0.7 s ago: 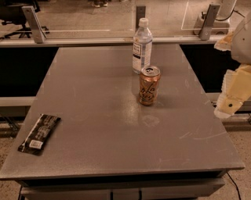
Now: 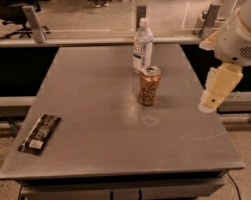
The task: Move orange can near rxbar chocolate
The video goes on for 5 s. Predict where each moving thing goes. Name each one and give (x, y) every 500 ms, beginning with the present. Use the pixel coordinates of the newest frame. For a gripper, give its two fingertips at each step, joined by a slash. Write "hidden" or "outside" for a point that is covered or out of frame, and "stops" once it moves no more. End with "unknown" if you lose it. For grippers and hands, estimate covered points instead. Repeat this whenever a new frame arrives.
orange can: (149, 86) (149, 86) (149, 86) (149, 86) (146, 86) (140, 84) (124, 84) (106, 86) (88, 87) (81, 90) (76, 93)
robot gripper: (205, 110)/(201, 46) (187, 105)/(184, 50) (168, 100)/(167, 53) (152, 94)/(152, 61) (145, 91)/(145, 67) (138, 89)/(138, 64) (123, 88)/(122, 64) (106, 91)/(103, 66) (89, 92)/(83, 67) (82, 95)/(74, 70) (78, 98)/(68, 74)

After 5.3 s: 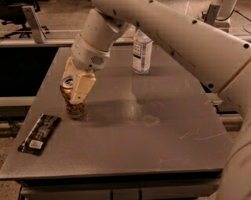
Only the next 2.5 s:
robot gripper: (75, 102)/(65, 78) (85, 109)/(64, 72) (98, 106)/(77, 61) (102, 103)/(84, 61) (106, 100)/(91, 61) (109, 98)/(95, 61)

